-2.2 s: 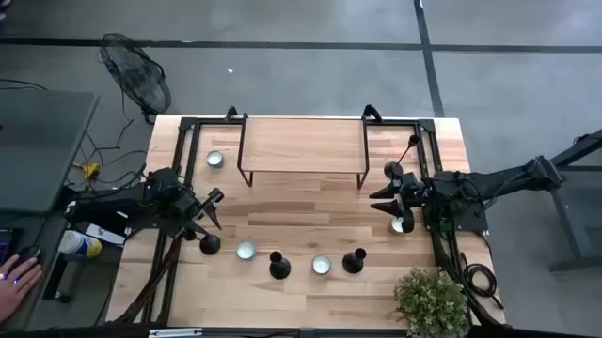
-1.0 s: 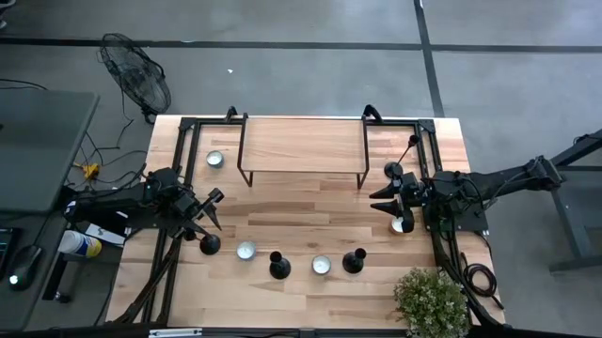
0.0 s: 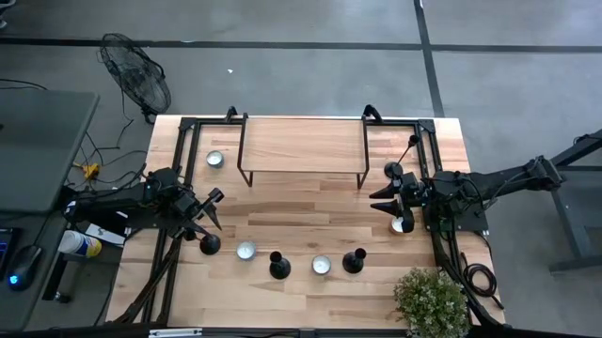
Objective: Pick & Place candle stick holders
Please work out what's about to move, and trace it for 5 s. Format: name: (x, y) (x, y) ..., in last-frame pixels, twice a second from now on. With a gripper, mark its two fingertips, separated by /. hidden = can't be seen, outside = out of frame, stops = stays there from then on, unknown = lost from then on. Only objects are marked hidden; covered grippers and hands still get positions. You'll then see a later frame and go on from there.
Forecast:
robot's right gripper: (370, 205)/(368, 197) (370, 205)/(368, 197) (370, 205)/(368, 197) (369, 196)/(368, 189) (375, 169)/(380, 163) (387, 157)/(394, 153) (388, 172)/(395, 171) (396, 174)/(403, 173) (387, 167)/(401, 164) (392, 160)/(406, 156) (396, 149)/(411, 146)

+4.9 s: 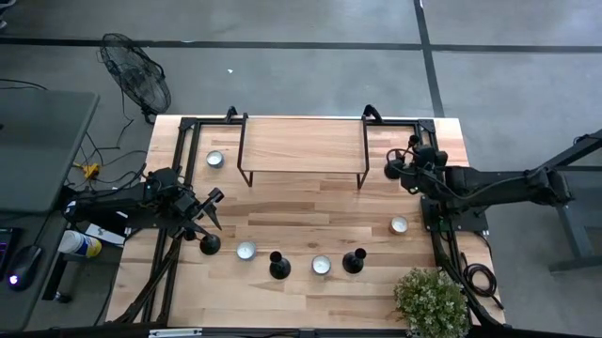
tall black candlestick holder: (401, 158) (401, 158) (401, 158) (401, 158) (400, 158) (407, 150) (416, 124) (385, 106) (375, 106) (365, 107) (356, 107)
robot's right gripper: (396, 150)/(411, 147) (394, 148)/(408, 146) (397, 147)/(405, 146) (402, 145)/(403, 145) (401, 146)/(401, 146) (407, 140)/(407, 140) (416, 113)/(416, 113) (378, 93)/(378, 93) (347, 92)/(347, 92) (348, 94)/(349, 94) (352, 93)/(353, 93)

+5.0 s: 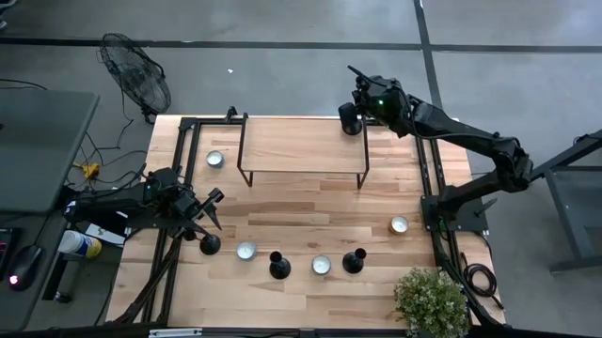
robot's right gripper: (352, 93)/(353, 93) (350, 95)/(350, 95) (349, 96)/(350, 96) (351, 97)/(351, 97) (351, 98)/(352, 97) (349, 98)/(356, 95) (355, 105)/(365, 100) (353, 115)/(363, 109) (364, 158)/(371, 149) (374, 223)/(375, 212) (374, 263)/(370, 250)

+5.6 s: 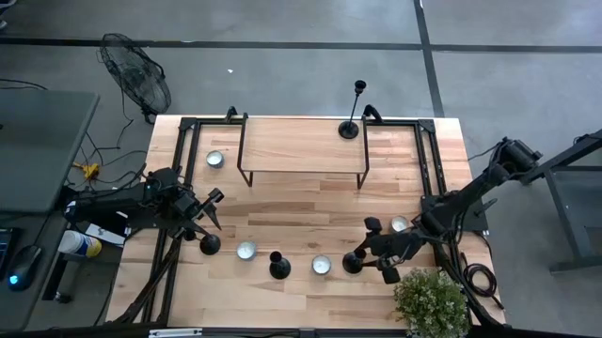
short black candlestick holder: (354, 261) (354, 261) (354, 261) (349, 260) (347, 233) (348, 184) (347, 150) (351, 139) stops
robot's right gripper: (357, 267)/(353, 254) (354, 264)/(352, 257) (353, 260)/(353, 259) (351, 260)/(351, 258) (345, 233)/(345, 231) (345, 176)/(345, 174) (345, 143)/(346, 142) (348, 131)/(349, 130) stops

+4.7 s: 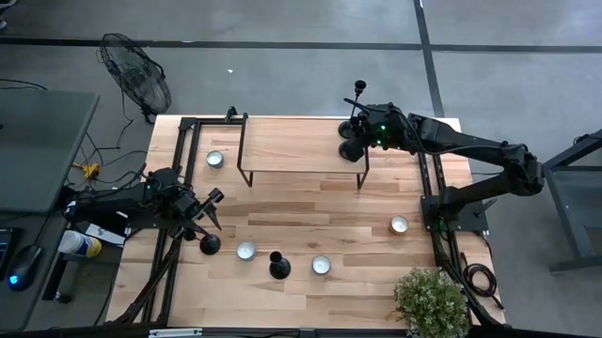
robot's right gripper: (347, 131)/(349, 130) (346, 131)/(348, 129) (346, 132)/(349, 129) (346, 132)/(349, 129) (344, 134)/(350, 128) (348, 139)/(356, 131) (355, 155)/(363, 146) (365, 170)/(371, 160) (371, 191)/(374, 180) (373, 192)/(375, 180) (371, 187)/(374, 176)

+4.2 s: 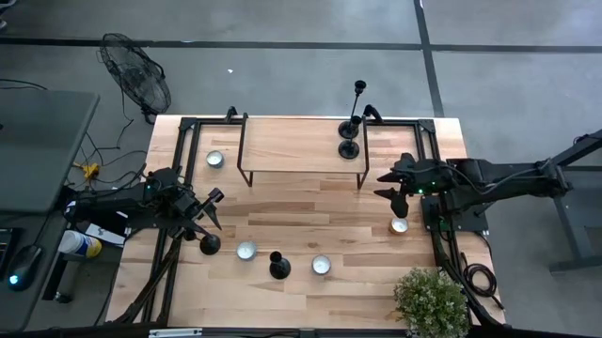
robot's left gripper: (220, 231)/(213, 238) (220, 231)/(213, 238) (232, 213)/(228, 222) (234, 210)/(230, 218) (233, 210)/(228, 218) (223, 205)/(218, 212) (195, 202)/(190, 208) (187, 216)/(179, 224) (184, 221)/(179, 230) (184, 224)/(180, 231) (180, 220)/(180, 224)

